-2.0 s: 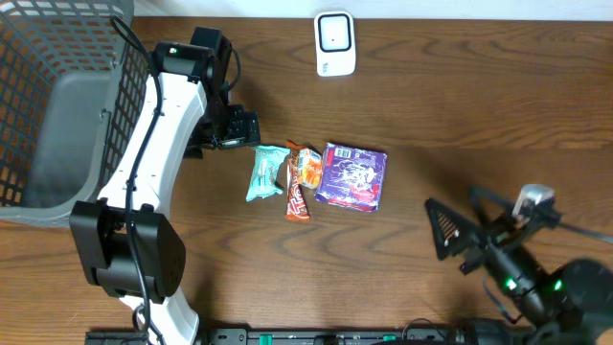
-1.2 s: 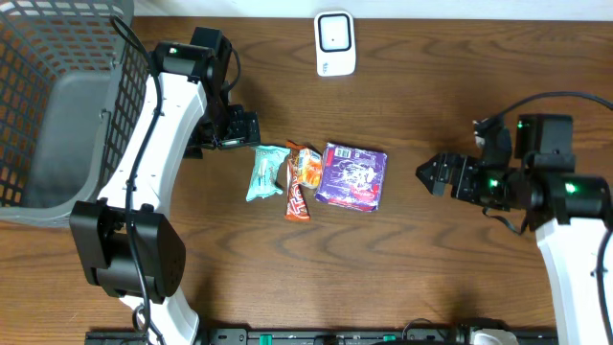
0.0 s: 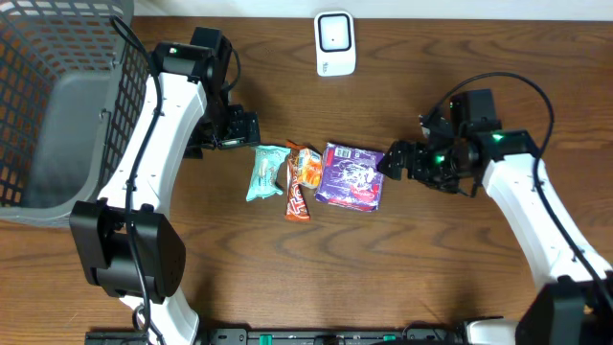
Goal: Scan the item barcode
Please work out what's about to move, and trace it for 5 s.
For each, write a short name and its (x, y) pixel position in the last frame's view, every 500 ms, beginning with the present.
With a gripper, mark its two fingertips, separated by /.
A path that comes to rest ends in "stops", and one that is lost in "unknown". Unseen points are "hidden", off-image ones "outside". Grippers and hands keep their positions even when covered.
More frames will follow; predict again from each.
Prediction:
purple and red packet: (351, 177) (351, 177) (351, 178) (358, 183) (392, 187) (464, 173) (484, 169) (466, 171) (442, 174) (405, 181) (387, 185)
robot's right gripper: (378, 168)/(416, 179) (361, 179)/(391, 187) (362, 183)/(380, 188) (364, 194)/(365, 194) (411, 184)/(411, 184) (484, 176)/(484, 176) (496, 182)/(497, 182) (465, 183)/(465, 183) (437, 190)/(447, 191) (360, 185)/(401, 183) (386, 168)/(437, 160)

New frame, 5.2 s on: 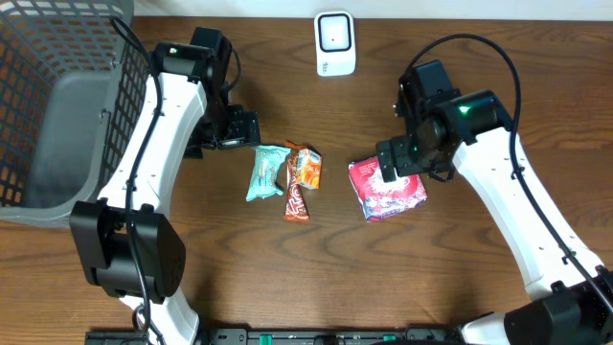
purple and red packet: (387, 185) (387, 185) (387, 185) (387, 185) (387, 185) (387, 185) (387, 185) (387, 185) (383, 185) (414, 176) (458, 179)
robot's right gripper: (386, 169)/(436, 160) (371, 172)/(418, 164) (356, 177)/(401, 171) (337, 182)/(378, 176) (343, 195)/(389, 188) (396, 163)/(444, 164) (400, 168)/(440, 167) (393, 190)/(428, 190) (402, 192)/(404, 193) (438, 174)/(438, 174) (472, 181)/(472, 181)

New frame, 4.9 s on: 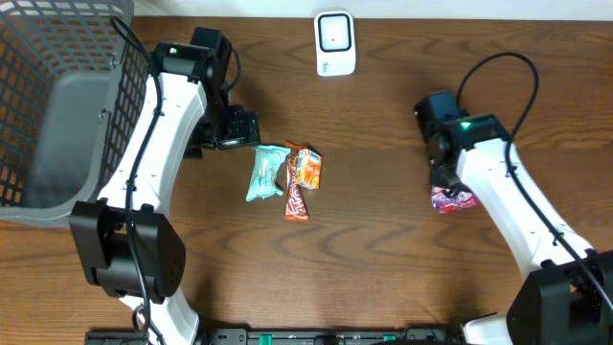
purple and red packet: (458, 178) (453, 181) (422, 172) (396, 176) (389, 177) (389, 177) (389, 177) (389, 177) (389, 178) (389, 178) (394, 174)
robot's right gripper: (473, 179)/(473, 179) (450, 193)/(452, 193) (390, 184)/(416, 186) (334, 185)/(368, 187) (321, 197)/(357, 195) (315, 211)/(359, 205) (303, 230)/(348, 220) (329, 204)/(373, 193) (339, 193)/(380, 181) (367, 197)/(378, 193) (373, 187)/(374, 187)

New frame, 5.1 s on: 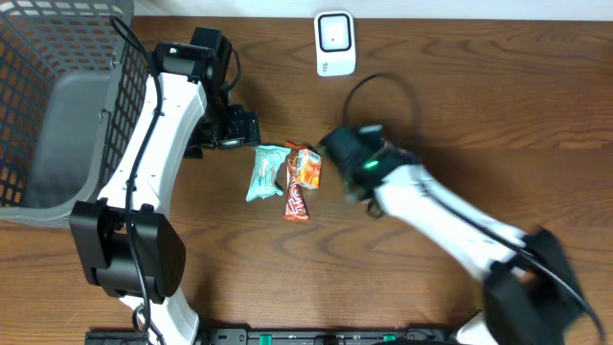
purple and red packet: (396, 172) (390, 147) (391, 172) (408, 180) (417, 182) (417, 182) (402, 157) (384, 127) (371, 84) (360, 18) (358, 22)
robot's right gripper: (374, 175)/(375, 175) (392, 149)/(392, 150) (403, 177)/(406, 182) (428, 173)/(446, 186) (434, 173)/(468, 190) (429, 172)/(465, 185) (421, 195)/(436, 199) (396, 172)/(396, 172) (375, 109)/(376, 110) (361, 25)/(362, 26) (352, 38)/(353, 38)

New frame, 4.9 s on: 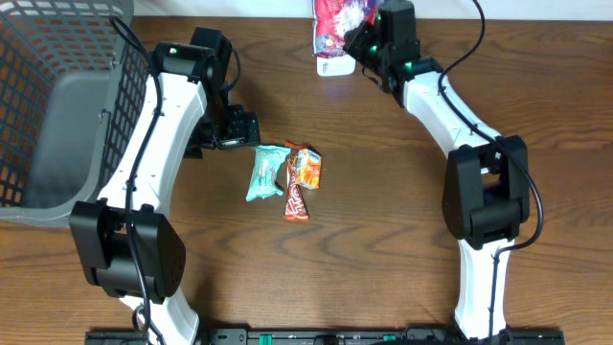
purple and red packet: (345, 20) (429, 35) (561, 84) (601, 142) stops
robot's right gripper: (349, 36)/(350, 37) (471, 41)/(472, 42) (587, 93)/(591, 96) (572, 112)/outside (482, 114)/(511, 139) (397, 151)/(428, 166) (335, 157)/(368, 168) (314, 154)/(345, 168) (306, 143)/(334, 158) (298, 156)/(324, 162) (302, 158)/(324, 163)

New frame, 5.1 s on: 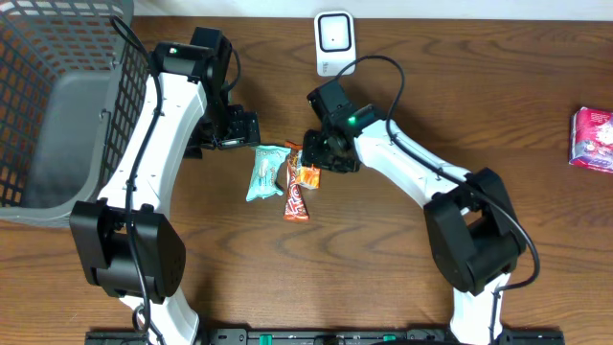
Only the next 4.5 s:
small orange packet: (308, 169) (310, 170) (309, 171) (313, 171) (337, 174) (358, 183) (372, 193) (407, 193) stops
robot's right gripper: (303, 161)/(323, 165) (302, 164)/(322, 168) (301, 175)/(319, 175) (313, 176)/(313, 176) (348, 165)/(348, 165) (362, 190)/(362, 190) (374, 197)/(374, 197) (422, 192)/(423, 192) (397, 189)/(423, 195) (432, 184)/(456, 199)

